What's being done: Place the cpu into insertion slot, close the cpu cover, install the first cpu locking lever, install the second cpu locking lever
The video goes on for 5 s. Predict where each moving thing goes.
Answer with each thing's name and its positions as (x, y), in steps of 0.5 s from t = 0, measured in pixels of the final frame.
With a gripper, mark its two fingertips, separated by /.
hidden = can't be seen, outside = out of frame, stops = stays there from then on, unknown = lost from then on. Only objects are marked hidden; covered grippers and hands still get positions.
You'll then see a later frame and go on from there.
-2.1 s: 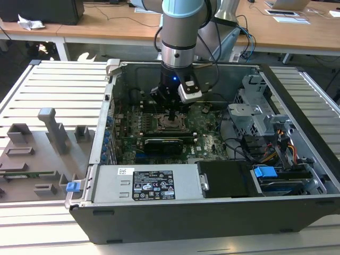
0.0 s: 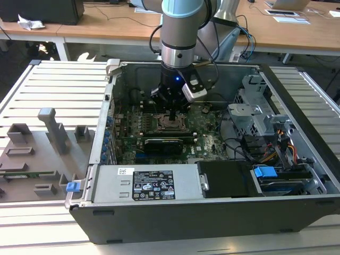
gripper: (172, 119)/(172, 119) (172, 119)/(172, 119) (172, 119)/(172, 119) (172, 119)/(172, 119) (172, 119)/(172, 119) (172, 119)/(172, 119) (172, 118)/(172, 118) (173, 112)/(173, 112) (174, 108)/(173, 108) stops

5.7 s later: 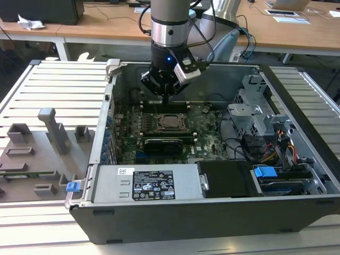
metal cpu locking lever: (155, 108) (155, 108) (155, 108) (155, 108) (155, 108) (155, 108) (155, 108) (156, 108) (157, 107) (159, 107) (167, 109)
gripper: (167, 106)/(167, 106) (160, 106)/(159, 106) (153, 106)/(153, 106) (150, 106)/(149, 106) (147, 106)/(147, 106) (146, 105)/(146, 105) (146, 103)/(146, 103) (148, 99)/(148, 99) (152, 98)/(152, 98) (155, 98)/(155, 98) (159, 99)/(158, 99)

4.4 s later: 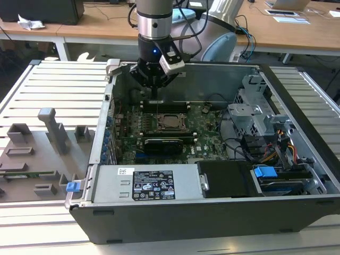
metal cpu locking lever: (158, 107) (165, 109) (168, 109) stops
gripper: (154, 98)/(154, 98) (158, 98)/(158, 98) (161, 99)/(161, 99) (161, 101)/(161, 101) (161, 103)/(160, 103) (161, 105)/(160, 105) (161, 106)/(160, 106) (161, 106)/(160, 106) (161, 108)/(161, 108) (163, 109)/(162, 109) (164, 110)/(164, 110)

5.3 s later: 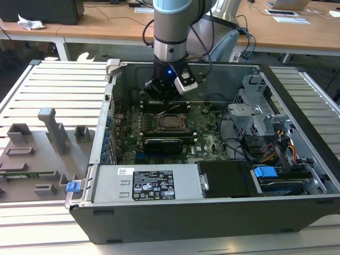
gripper: (165, 110)/(165, 110) (167, 110)/(167, 110) (172, 111)/(171, 111) (174, 113)/(174, 113) (175, 114)/(175, 114) (175, 114)/(175, 114) (176, 112)/(176, 112) (175, 115)/(175, 115) (176, 121)/(176, 121) (176, 119)/(176, 119) (177, 115)/(176, 115)

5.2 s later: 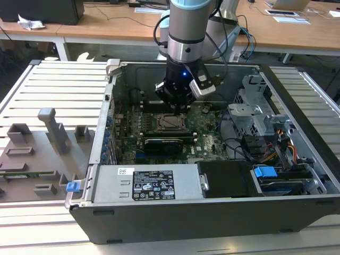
gripper: (177, 114)/(177, 114) (177, 112)/(177, 112) (177, 111)/(177, 111) (177, 111)/(177, 111) (177, 111)/(177, 111) (178, 112)/(177, 112) (178, 115)/(178, 115) (178, 117)/(178, 117) (178, 122)/(178, 122) (177, 124)/(177, 124) (175, 127)/(175, 127)

